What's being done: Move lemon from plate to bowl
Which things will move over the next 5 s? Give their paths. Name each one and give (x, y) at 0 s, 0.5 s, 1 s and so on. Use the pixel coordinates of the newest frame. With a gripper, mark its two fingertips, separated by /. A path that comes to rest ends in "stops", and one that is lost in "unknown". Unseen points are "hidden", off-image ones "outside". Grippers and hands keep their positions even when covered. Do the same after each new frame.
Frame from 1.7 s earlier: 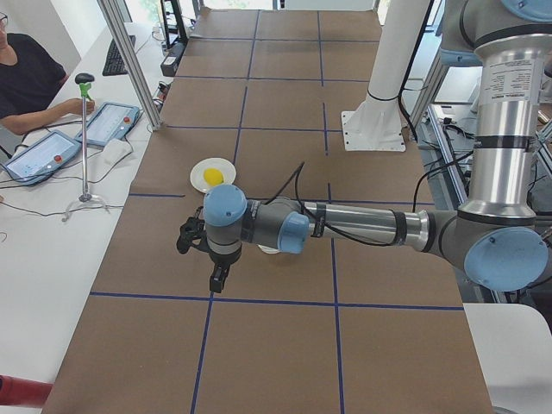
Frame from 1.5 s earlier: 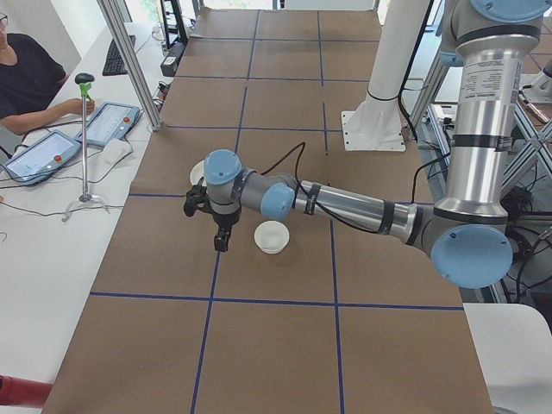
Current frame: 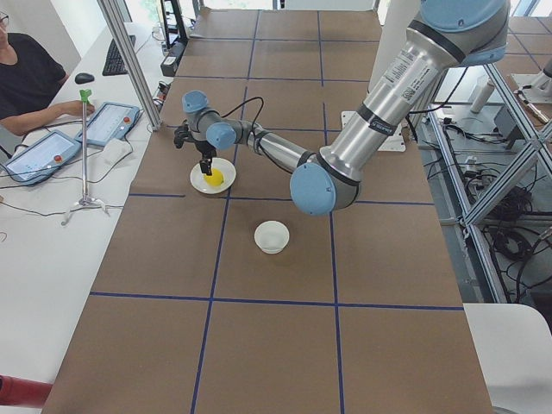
yellow lemon: (213, 177) (213, 177) (213, 177) (213, 177) (211, 175) (208, 174) (215, 178) (238, 194) (260, 218) (264, 227) (265, 229)
robot's left gripper: (209, 175)/(214, 157) (209, 179)/(214, 162) (210, 182)/(215, 165) (210, 186)/(215, 169) (213, 185)/(218, 169) (208, 183)/(211, 171) (209, 182)/(212, 169) (236, 201)/(238, 187) (261, 229)/(262, 214) (265, 243)/(266, 228) (266, 243)/(268, 228)

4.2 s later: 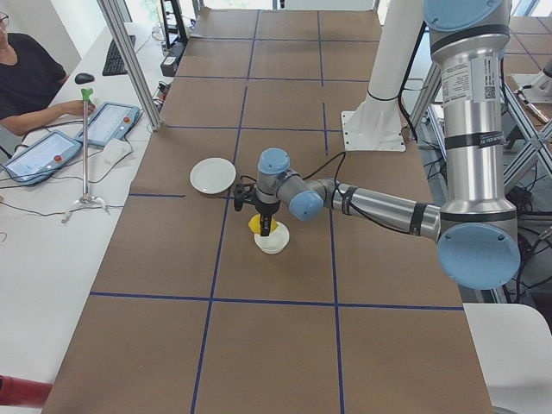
yellow lemon: (262, 225) (264, 228) (266, 230) (268, 232) (269, 234) (270, 235) (270, 235) (270, 235) hidden hidden hidden
robot's left gripper: (263, 235)/(263, 220) (266, 244)/(267, 229) (267, 243)/(268, 228) (266, 242)/(268, 225) (266, 242)/(268, 220) (261, 239)/(266, 217) (235, 240)/(245, 218) (222, 260)/(235, 235) (231, 284)/(241, 255) (238, 306)/(244, 275) (236, 309)/(242, 277)

